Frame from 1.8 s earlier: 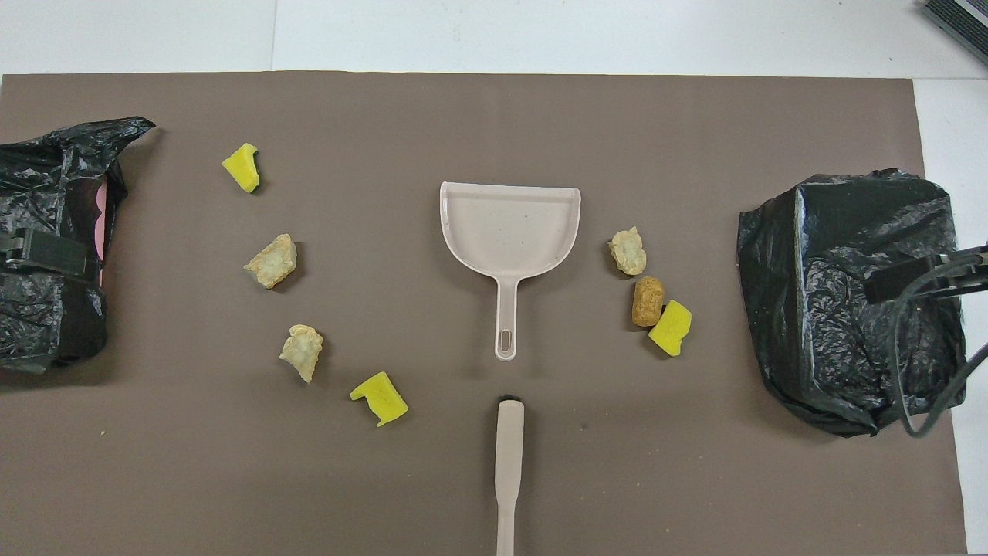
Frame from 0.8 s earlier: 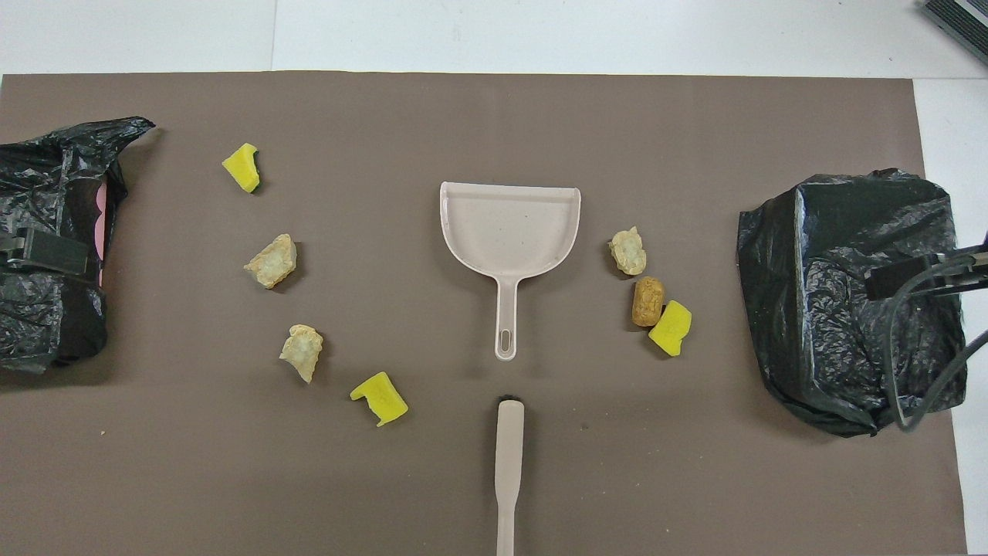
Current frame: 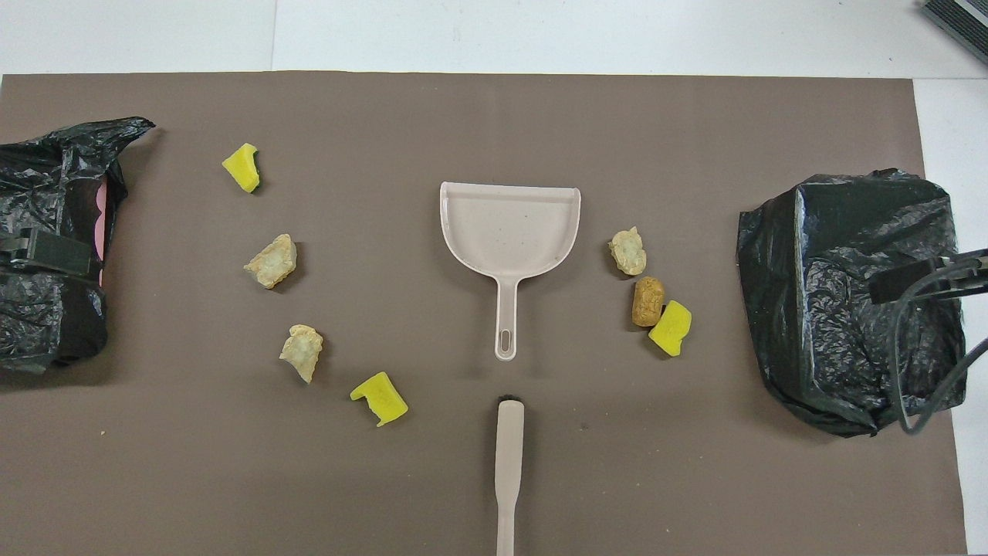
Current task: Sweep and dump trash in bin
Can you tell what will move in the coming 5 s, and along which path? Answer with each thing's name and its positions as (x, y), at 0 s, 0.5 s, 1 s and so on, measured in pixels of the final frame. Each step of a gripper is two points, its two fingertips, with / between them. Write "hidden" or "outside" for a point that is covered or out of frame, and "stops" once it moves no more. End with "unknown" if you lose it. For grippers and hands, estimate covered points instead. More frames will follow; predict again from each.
beige hand brush: (508, 483) (508, 483) (508, 483) (508, 483) (508, 483) (508, 483) (508, 483) (508, 483) (492, 473) (452, 435) (373, 354)
robot's left gripper: (90, 271)/(3, 273) (102, 272)/(16, 273) (249, 285)/(172, 284) (364, 330)/(295, 329) (450, 417)/(385, 413) (522, 509)/(460, 505) (542, 543)/(484, 538) (535, 533)/(494, 530) (490, 503)/(473, 503) (429, 434)/(411, 435) (328, 333)/(311, 334)
robot's right gripper: (962, 281)/(876, 291) (958, 285)/(872, 295) (959, 286)/(873, 296) (956, 288)/(871, 298) (947, 290)/(862, 300) (908, 292)/(829, 304) (865, 302)/(791, 314) (857, 302)/(784, 314) (853, 302)/(780, 314) (758, 291)/(685, 295) (615, 282)/(551, 277)

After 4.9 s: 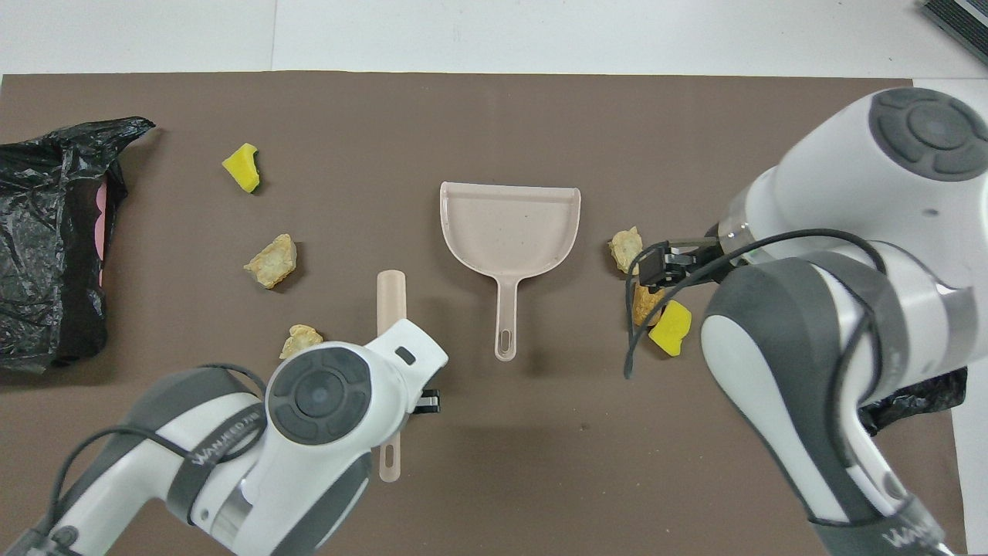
pale pink dustpan: (509, 244) (509, 244) (509, 244) (506, 245) (494, 243) (486, 235) (503, 268) (508, 329) (502, 378) (497, 394) (486, 396)
beige hand brush: (391, 368) (282, 284) (174, 200) (181, 192) (220, 229) (262, 271) (279, 293) (265, 295) (239, 293) (260, 310) (318, 333)
yellow sponge wedge: (242, 167) (242, 167) (242, 167) (248, 173) (278, 206) (320, 249) (339, 269) (349, 280) (349, 280) (352, 280) (380, 288)
tan bread chunk: (272, 261) (272, 261) (272, 261) (272, 261) (278, 267) (294, 283) (312, 302) (318, 310) (315, 309) (322, 310) (357, 323)
robot's left gripper: (344, 347)/(327, 348) (241, 280)/(224, 279) (165, 227)/(148, 224) (174, 216)/(160, 209) (211, 260)/(197, 252) (259, 316)/(246, 307) (286, 344)/(271, 336) (242, 322)/(225, 319) (239, 336)/(222, 336) (273, 351)/(258, 348) (318, 363)/(303, 359)
robot's right gripper: (634, 279)/(569, 274) (547, 297)/(487, 297) (527, 311)/(470, 313) (518, 311)/(484, 313) (510, 313)/(490, 315) (542, 297)/(524, 305) (594, 322)/(581, 339) (596, 379)/(588, 399) (595, 416)/(588, 437) (574, 420)/(567, 440) (573, 421)/(566, 441)

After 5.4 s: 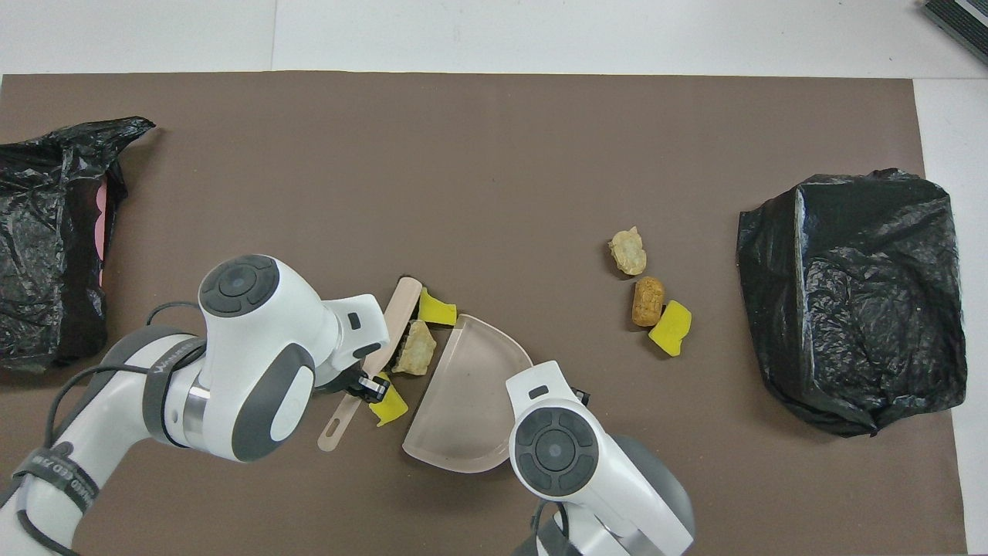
pale pink dustpan: (483, 400) (483, 400) (483, 400) (483, 400) (483, 400) (483, 400) (483, 400) (483, 400) (483, 400) (515, 365) (567, 308)
beige hand brush: (375, 360) (412, 400) (417, 386) (348, 356) (279, 374) (252, 390) (359, 436) (418, 461) (412, 439) (380, 396) (371, 379)
yellow sponge wedge: (435, 309) (481, 346) (494, 357) (494, 357) (494, 357) (494, 357) (494, 357) (498, 356) (503, 355) (536, 319) (593, 263)
tan bread chunk: (414, 349) (453, 387) (443, 388) (422, 382) (421, 381) (421, 381) (442, 381) (475, 380) (480, 376) (511, 337) (566, 279)
beige and orange pastry chunk: hidden hidden hidden hidden (301, 361) (301, 361) (398, 389) (461, 411) (473, 410) (497, 369) (547, 310)
notched yellow sponge piece: (381, 400) (389, 420) (392, 423) (394, 423) (394, 423) (394, 423) (421, 432) (467, 445) (471, 445) (492, 410) (539, 353)
robot's left gripper: (370, 393)/(356, 388) (412, 445)/(398, 439) (388, 403)/(371, 403) (286, 387)/(268, 389) (254, 409)/(237, 412) (298, 442)/(282, 443) (386, 484)/(371, 482) (435, 507)/(420, 502) (383, 438)/(368, 437) (353, 415)/(338, 413) (407, 435)/(391, 435)
robot's right gripper: (566, 427)/(559, 447) (566, 427)/(559, 447) (566, 427)/(559, 447) (566, 425)/(559, 445) (566, 425)/(559, 445) (566, 425)/(559, 445) (566, 425)/(560, 445) (567, 425)/(560, 445) (566, 424)/(560, 444) (600, 384)/(590, 403) (746, 313)/(734, 334)

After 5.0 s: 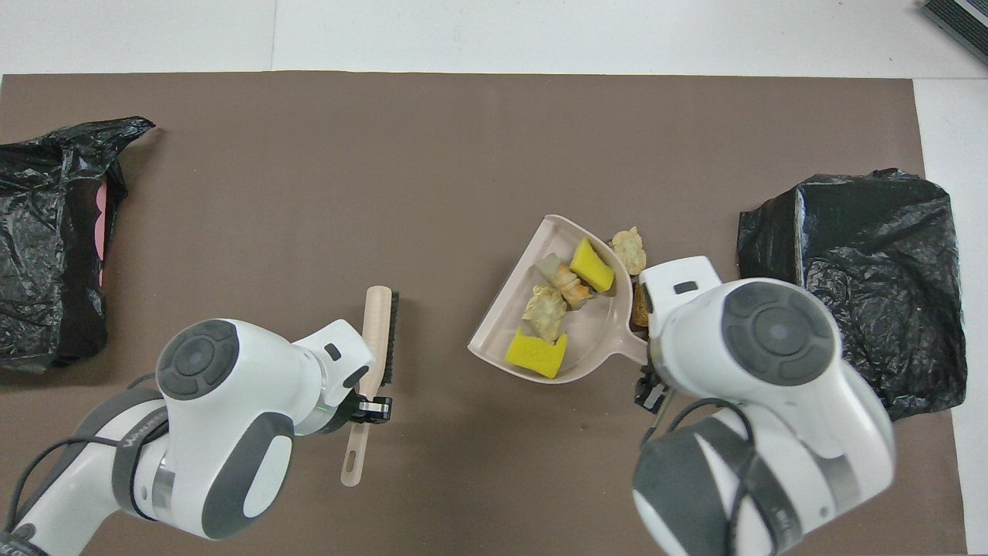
pale pink dustpan: (565, 309) (672, 265) (852, 281) (936, 297) (958, 301) (962, 302) (968, 301) (912, 317) (838, 311) (714, 273) (561, 215)
beige hand brush: (370, 378) (407, 410) (453, 459) (454, 453) stops
yellow sponge wedge: (591, 264) (697, 220) (865, 236) (950, 244) (933, 251) (887, 264) (872, 269) hidden hidden hidden (874, 255)
tan bread chunk: (563, 280) (666, 235) (837, 253) (922, 267) (893, 278) (830, 290) (829, 289) (829, 289) hidden hidden (829, 289)
beige and orange pastry chunk: (545, 310) (647, 268) (823, 290) (910, 306) (889, 323) (836, 343) (837, 344) hidden hidden hidden (837, 344)
notched yellow sponge piece: (537, 354) (641, 312) (823, 335) (915, 351) (908, 362) (868, 373) (869, 372) hidden (869, 372) hidden (869, 372)
robot's left gripper: (405, 433)/(389, 434) (467, 493)/(451, 494) (461, 467)/(421, 472) (397, 356)/(341, 366) (291, 298)/(235, 302) (192, 287)/(135, 289) (163, 252)/(89, 255) (128, 275)/(44, 269) stops
robot's right gripper: (741, 314)/(730, 335) (897, 305)/(888, 327) outside outside outside outside outside outside (884, 348)/(866, 370) (695, 338)/(669, 346) (539, 280)/(516, 279)

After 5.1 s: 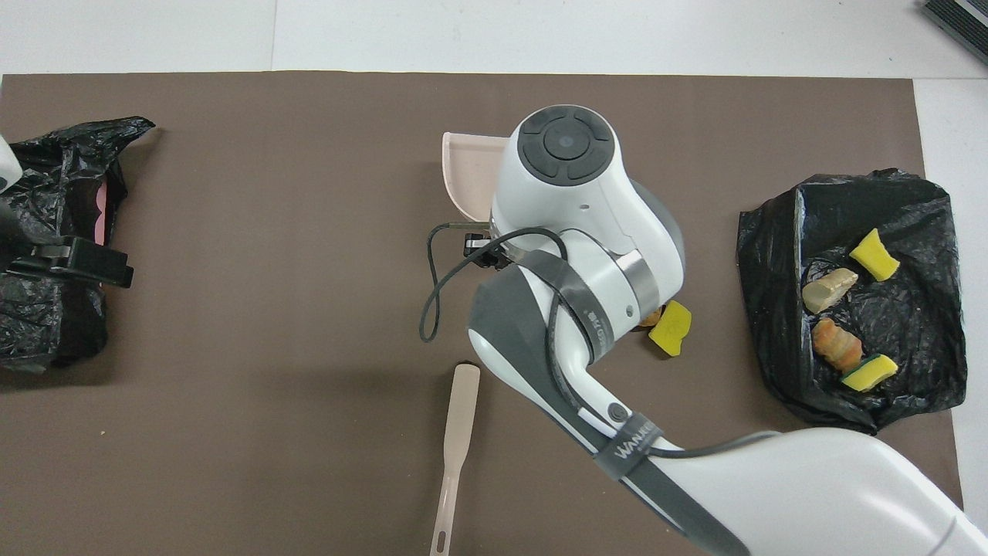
pale pink dustpan: (519, 198) (482, 204) stops
beige hand brush: (457, 451) (457, 451) (457, 451) (457, 451) (457, 451) (457, 451) (457, 451) (457, 451) (459, 451) (477, 458) (579, 418)
robot's left gripper: (123, 276)/(38, 270) (123, 276)/(38, 270) (123, 276)/(38, 270) (123, 276)/(38, 270) (123, 276)/(38, 270) (123, 276)/(38, 270) (123, 276)/(38, 270) (123, 276)/(38, 270) (123, 276)/(38, 270) (123, 276)/(38, 270) (166, 277)/(82, 266)
robot's right gripper: (518, 269)/(496, 267) (480, 271)/(460, 270) (479, 270)/(455, 269) (509, 260)/(449, 256) (538, 290)/(470, 283) (489, 411)/(424, 405) (483, 507)/(423, 498) (484, 507)/(435, 499) (470, 505)/(453, 502) (529, 486)/(511, 482) (631, 440)/(612, 437)

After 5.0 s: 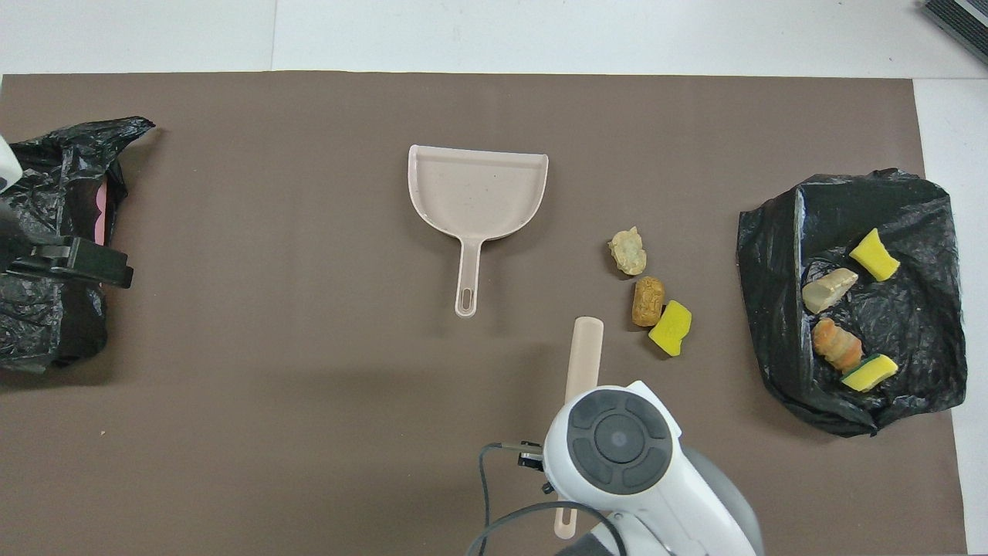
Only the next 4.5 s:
pale pink dustpan: (477, 207) (477, 207) (477, 207) (477, 207) (477, 207) (476, 205) (462, 186) (450, 222) (449, 255) (448, 274)
beige hand brush: (577, 419) (690, 364) (718, 352) (703, 354) (677, 353) (692, 329) (719, 316) (715, 342) (655, 375) (594, 393)
brown oblong nugget: (647, 301) (647, 301) (647, 301) (636, 302) (619, 304) (619, 304) (619, 304) (619, 304) (595, 302) (573, 299)
yellow sponge piece: (670, 327) (670, 327) (670, 327) (656, 333) (642, 336) (662, 322) (672, 317) (666, 317) (617, 324) (562, 330)
robot's left gripper: (163, 278)/(79, 267) (340, 277)/(261, 260) (459, 283)/(394, 272) (490, 282)/(430, 275) (500, 282)/(444, 275) (477, 275)/(458, 273) (440, 260)/(421, 254) (408, 293)/(392, 282) (379, 306)/(368, 290) (367, 320)/(359, 302)
robot's right gripper: (629, 441)/(610, 439) (712, 404)/(693, 405) (754, 385)/(736, 388) (711, 396)/(694, 399) (698, 387)/(680, 390) (724, 356)/(705, 358) (743, 354)/(725, 357) (737, 383)/(720, 386) (665, 415)/(648, 416) (603, 440)/(586, 438)

